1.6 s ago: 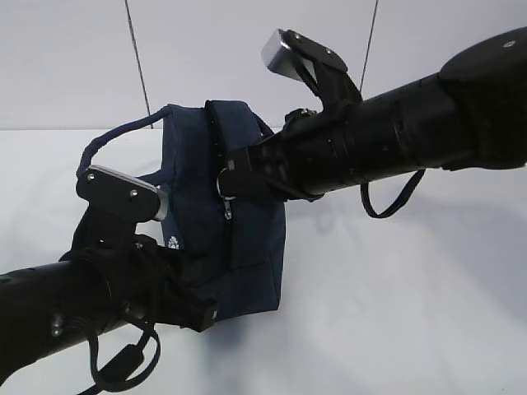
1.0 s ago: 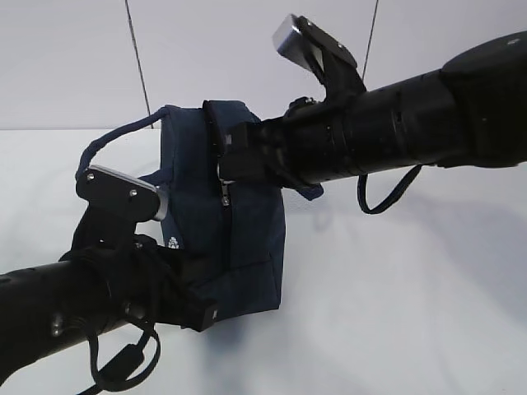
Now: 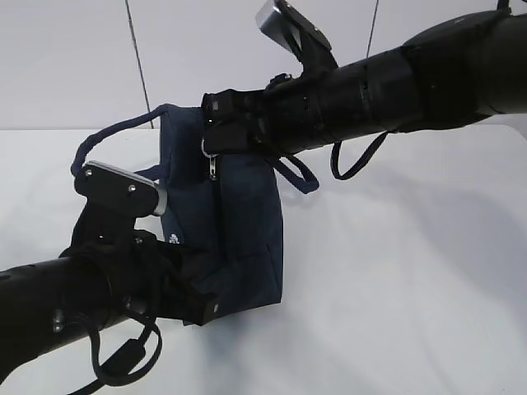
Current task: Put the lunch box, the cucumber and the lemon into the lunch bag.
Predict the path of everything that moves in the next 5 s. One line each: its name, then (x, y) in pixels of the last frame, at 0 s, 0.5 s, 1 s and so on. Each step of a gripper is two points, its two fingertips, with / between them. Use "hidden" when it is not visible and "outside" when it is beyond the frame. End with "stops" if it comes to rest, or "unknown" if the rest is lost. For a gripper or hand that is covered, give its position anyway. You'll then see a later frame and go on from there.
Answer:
navy fabric lunch bag: (221, 207) (221, 208) (221, 209) (221, 209) (223, 210) (227, 210) (232, 210) stops
robot's left gripper: (212, 268)/(213, 269) (213, 270)/(214, 271) (214, 271)/(214, 272) (213, 274)/(214, 274) (213, 275)/(214, 276) (213, 275)/(214, 276) (212, 280)/(212, 280) (212, 274)/(213, 274) stops
robot's right gripper: (208, 141)/(208, 141) (215, 141)/(215, 141) (219, 95)/(219, 95) (208, 83)/(208, 83) (207, 79)/(207, 79) (216, 73)/(216, 73) (224, 81)/(224, 81) (237, 92)/(237, 92) (236, 104)/(236, 104) (237, 98)/(237, 98) (241, 91)/(241, 91)

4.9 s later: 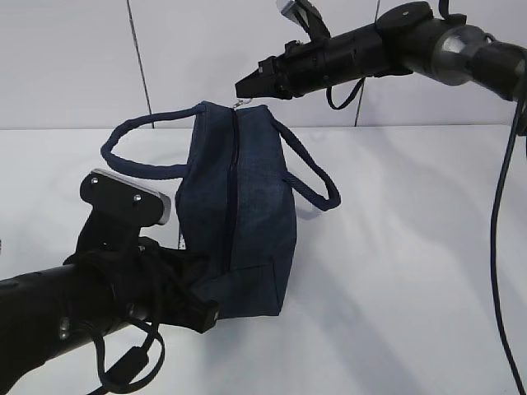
robot's left gripper: (212, 272)/(213, 272) (212, 270)/(213, 271) (212, 270)/(213, 271) (212, 270)/(213, 270) (212, 270)/(213, 270) (212, 268)/(213, 269) (211, 269)/(211, 269) (194, 266)/(218, 278) (168, 206)/(198, 209) (134, 99)/(161, 89) (195, 117)/(219, 104)
robot's right gripper: (241, 91)/(241, 91) (243, 89)/(243, 89) (240, 94)/(240, 94) (240, 99)/(240, 99) (240, 121)/(240, 121) (237, 120)/(237, 120) (241, 110)/(241, 110) (242, 111)/(242, 111) (242, 101)/(242, 101) stops

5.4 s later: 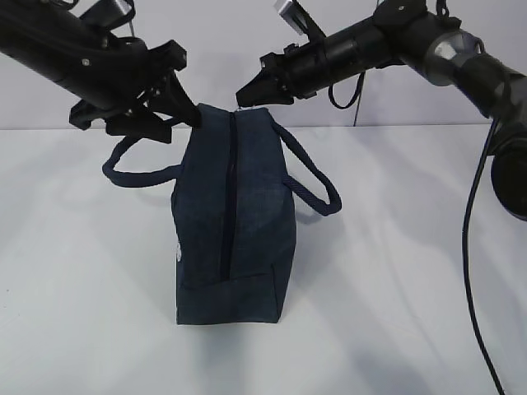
robot's left gripper: (181, 140)/(205, 127) (191, 129)/(214, 116) (200, 133)/(213, 126) (206, 129)/(207, 129) (206, 129)/(206, 129) (206, 129)/(206, 129) (206, 129)/(206, 129) (206, 129)/(206, 129) (206, 129)/(206, 129) (206, 129)/(206, 129) (207, 134)/(207, 134)
robot's right gripper: (242, 101)/(242, 101) (240, 101)/(240, 101) (240, 101)/(240, 101) (236, 95)/(236, 95) (238, 89)/(238, 89) (241, 96)/(241, 96) (241, 122)/(241, 122) (245, 145)/(245, 145) (243, 143)/(243, 143) (256, 111)/(264, 121) (270, 100)/(278, 110)

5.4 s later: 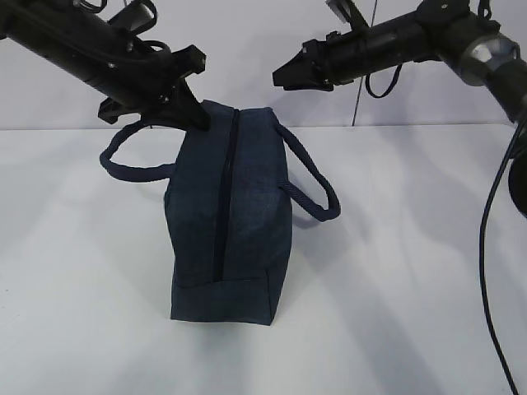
robot's left gripper: (212, 129)/(212, 128) (208, 123)/(212, 122) (196, 132)/(215, 128) (155, 118)/(180, 122) (53, 102)/(81, 117) outside outside outside stops
robot's right gripper: (275, 82)/(283, 86) (334, 81)/(346, 79) (359, 62)/(372, 60) (383, 47)/(398, 45) outside outside outside outside outside stops

